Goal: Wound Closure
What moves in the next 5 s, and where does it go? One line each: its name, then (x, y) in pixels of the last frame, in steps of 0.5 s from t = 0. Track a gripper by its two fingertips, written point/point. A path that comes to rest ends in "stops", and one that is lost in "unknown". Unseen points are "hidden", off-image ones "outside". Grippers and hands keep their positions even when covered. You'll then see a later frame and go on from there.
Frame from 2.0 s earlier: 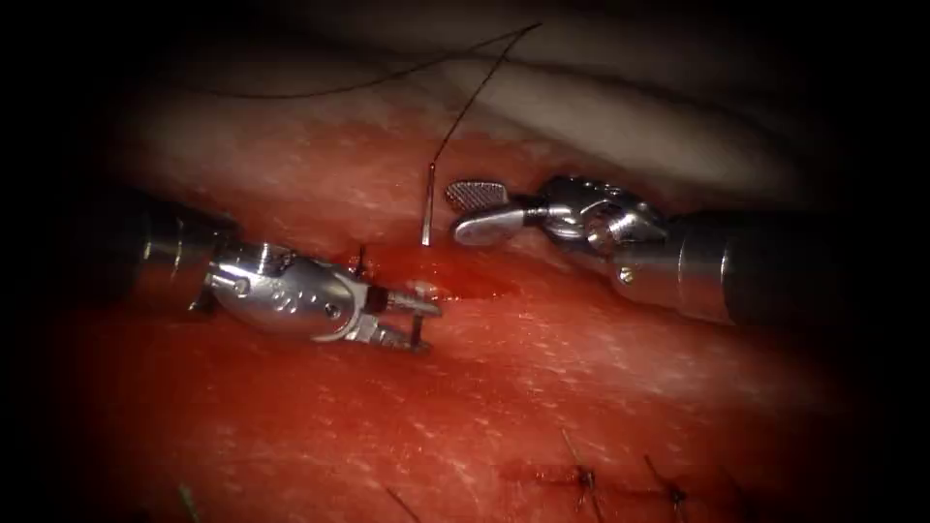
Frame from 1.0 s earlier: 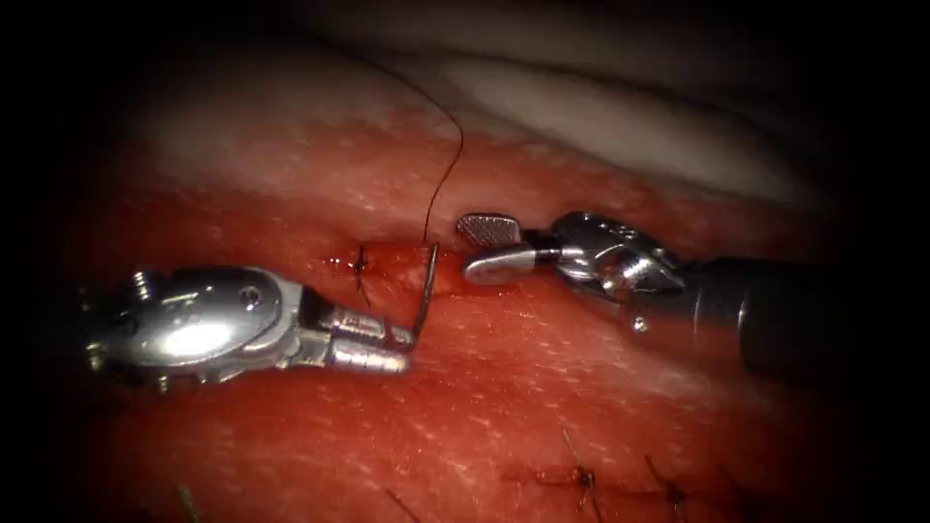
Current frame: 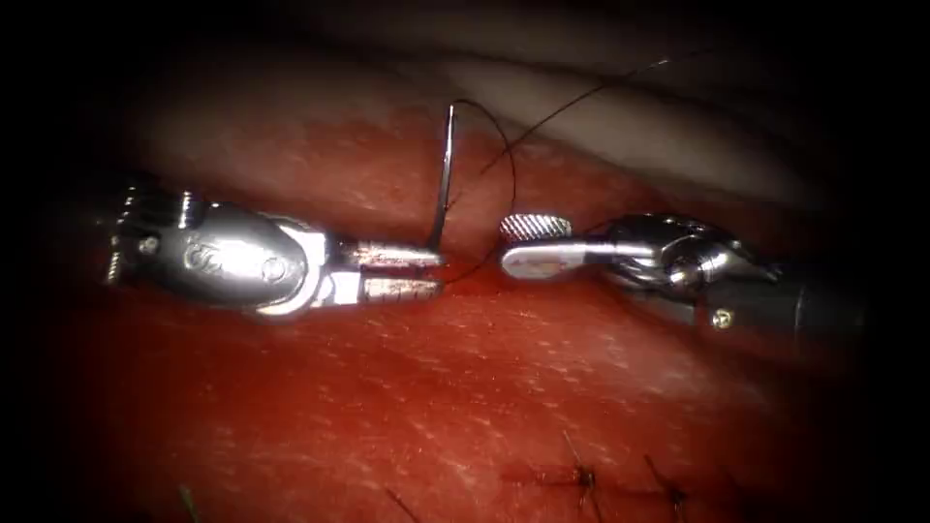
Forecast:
curved metal suture needle: (442, 192) (458, 219) (471, 238) (475, 246) (471, 257) (467, 267) (464, 264) (459, 258) (446, 254) (432, 251) (419, 267)
thin black suture thread: (523, 153) (532, 153) (542, 154) (553, 157) (561, 157) (563, 157) (562, 154) (559, 152) (559, 154) (559, 156) (574, 164)
left gripper: (443, 260)/(442, 289) (460, 291)/(459, 318) (468, 294)/(469, 339) (428, 270)/(429, 349) (387, 272)/(380, 339) (417, 279)/(412, 296) (417, 285)/(412, 292) (410, 290)/(404, 298) (404, 296)/(398, 303) (398, 302)/(391, 309) (385, 317)/(378, 325)
right gripper: (501, 227)/(503, 263) (464, 216)/(464, 234) (443, 207)/(442, 215) (443, 192)/(443, 204) (440, 177)/(438, 194) (434, 181)/(431, 198) (432, 175)/(429, 194) (430, 168)/(425, 188) (421, 164)/(415, 185) (412, 159)/(404, 181) (400, 178)/(391, 201)

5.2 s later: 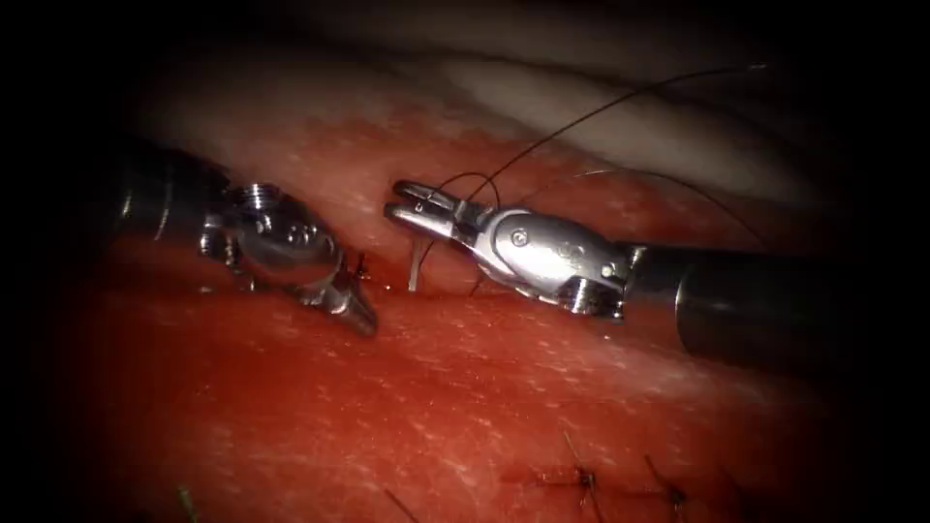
curved metal suture needle: (414, 276) (429, 267) (421, 261) (420, 250) (423, 247) (417, 253) (412, 260) (407, 267) (404, 274) stops
thin black suture thread: (584, 167) (584, 164) (584, 160) (578, 153) (578, 151) (578, 153) (568, 160) (558, 167) (552, 171) stops
left gripper: (376, 325)/(371, 334) (417, 362)/(411, 373) (407, 357)/(403, 368) (410, 366)/(404, 376) (416, 366)/(410, 376) (395, 365)/(389, 375) (394, 371)/(388, 380) (392, 377)/(386, 385) (390, 376)/(384, 384) (387, 364)/(382, 375) (393, 350)/(387, 370)
right gripper: (395, 187)/(385, 211) (414, 177)/(405, 200) (404, 170)/(397, 190) (404, 157)/(397, 176) (405, 153)/(400, 171) (398, 169)/(391, 187) (388, 185)/(382, 202) (377, 202)/(373, 218) (372, 219)/(369, 232) (375, 235)/(373, 245) (384, 249)/(382, 262)

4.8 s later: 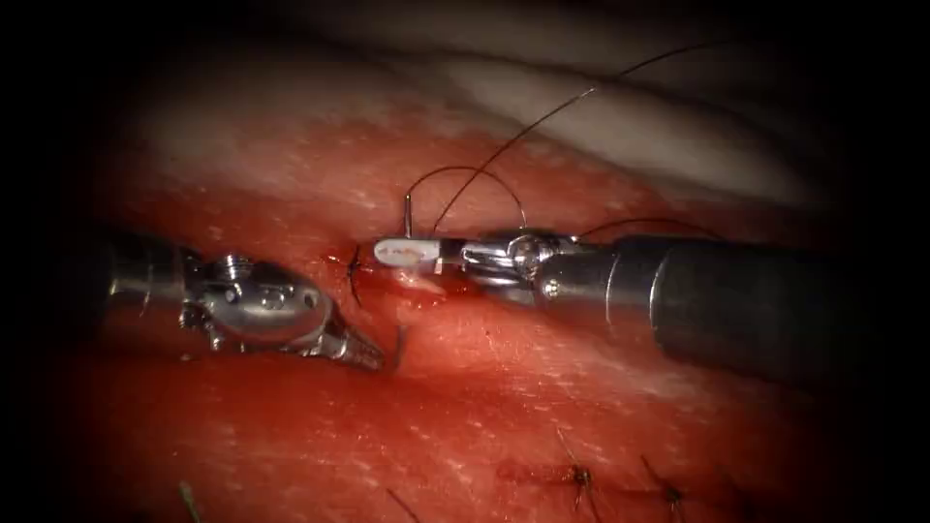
curved metal suture needle: (404, 283) (408, 276) (411, 269) (414, 270) (413, 291) (363, 273) (318, 230) (274, 119) (274, 116) (265, 118) (247, 124)
thin black suture thread: (552, 171) (556, 176) (559, 180) (567, 183) (581, 215) (569, 196) (556, 178) (535, 151) (525, 151) (511, 148) (481, 163)
left gripper: (385, 357)/(381, 369) (404, 339)/(395, 371) (423, 321)/(410, 373) (434, 307)/(424, 360) (423, 312)/(421, 336) (363, 280)/(358, 303) (311, 230)/(302, 255) (244, 117)/(234, 145) (234, 110)/(225, 141) (222, 112)/(213, 144) (202, 121)/(192, 151)
right gripper: (376, 245)/(375, 253) (396, 254)/(394, 277) (416, 263)/(413, 301) (442, 269)/(446, 305) (468, 272)/(477, 314) (457, 289)/(463, 343) (446, 297)/(448, 362) (419, 290)/(403, 353) (417, 265)/(402, 326) (404, 287)/(396, 321) (369, 342)/(364, 358)

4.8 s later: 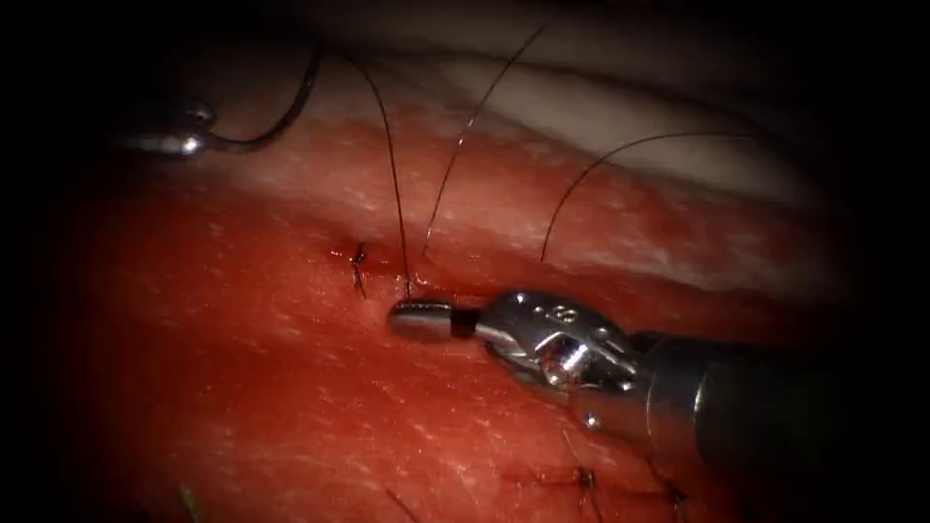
curved metal suture needle: (257, 116) (232, 135) (182, 99) hidden hidden hidden hidden hidden hidden hidden hidden
thin black suture thread: (501, 145) (450, 189) (455, 179) (481, 153) (491, 157) (482, 168) (474, 179) (487, 169) (505, 154) (526, 153) (540, 169)
left gripper: (212, 112)/(202, 144) (186, 134)/(177, 163) (124, 105)/(124, 126) outside outside outside outside outside outside outside outside
right gripper: (394, 308)/(389, 323) (333, 394)/(327, 411) (354, 366)/(346, 463) (429, 305)/(425, 393) (410, 302)/(403, 374) (391, 335)/(386, 381) (373, 368)/(368, 387) (388, 338)/(378, 372) (410, 291)/(394, 352) (412, 301)/(397, 358) (394, 375)/(389, 399)

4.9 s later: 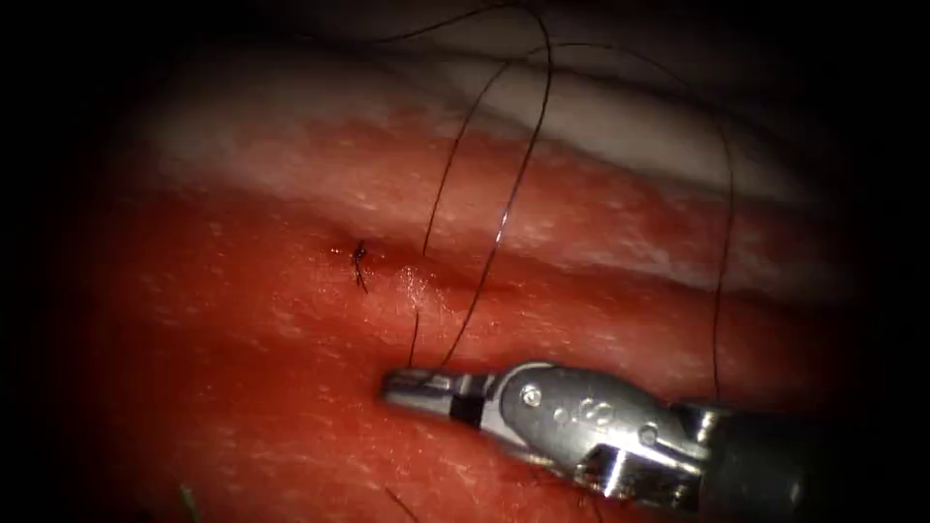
thin black suture thread: (545, 167) (519, 178) (494, 189) (512, 195) (514, 206) (511, 219) (509, 232) (530, 225) (530, 225) (475, 231) (419, 236)
right gripper: (388, 378)/(384, 394) (417, 362)/(409, 421) (446, 347)/(434, 449) (427, 295)/(411, 379) (413, 322)/(399, 409) (401, 368)/(388, 465) (389, 414)/(378, 520) (448, 309)/(432, 378) (405, 309)/(401, 325) (399, 366)/(401, 401) (392, 423)/(400, 476)

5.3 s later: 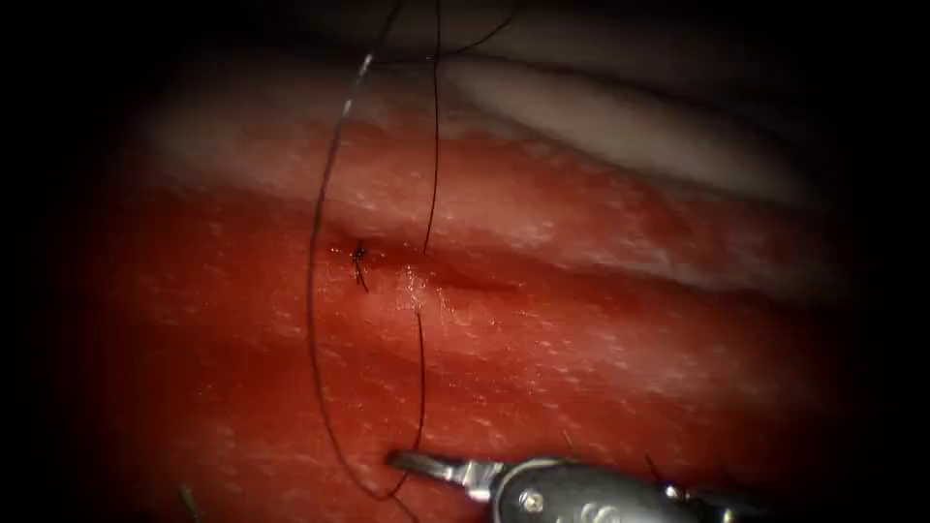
curved metal suture needle: hidden hidden hidden hidden hidden hidden (163, 105) (198, 151) (285, 172) (307, 174) (309, 174)
thin black suture thread: (385, 240) (435, 200) (484, 160) (496, 189) (500, 234) (501, 266) (495, 263) (482, 250) (485, 253) (487, 258) (490, 259)
left gripper: outside outside outside outside outside outside outside (196, 167)/(190, 187) (193, 129)/(185, 175) (245, 203)/(226, 286) (427, 392)/(402, 480)
right gripper: (388, 458)/(400, 521) (404, 397)/(408, 439) (420, 336)/(417, 356) outside outside (389, 501)/(400, 521) (437, 449)/(446, 521) (469, 409)/(460, 508) (477, 392)/(462, 491) (484, 372)/(468, 468) (478, 352)/(465, 445)

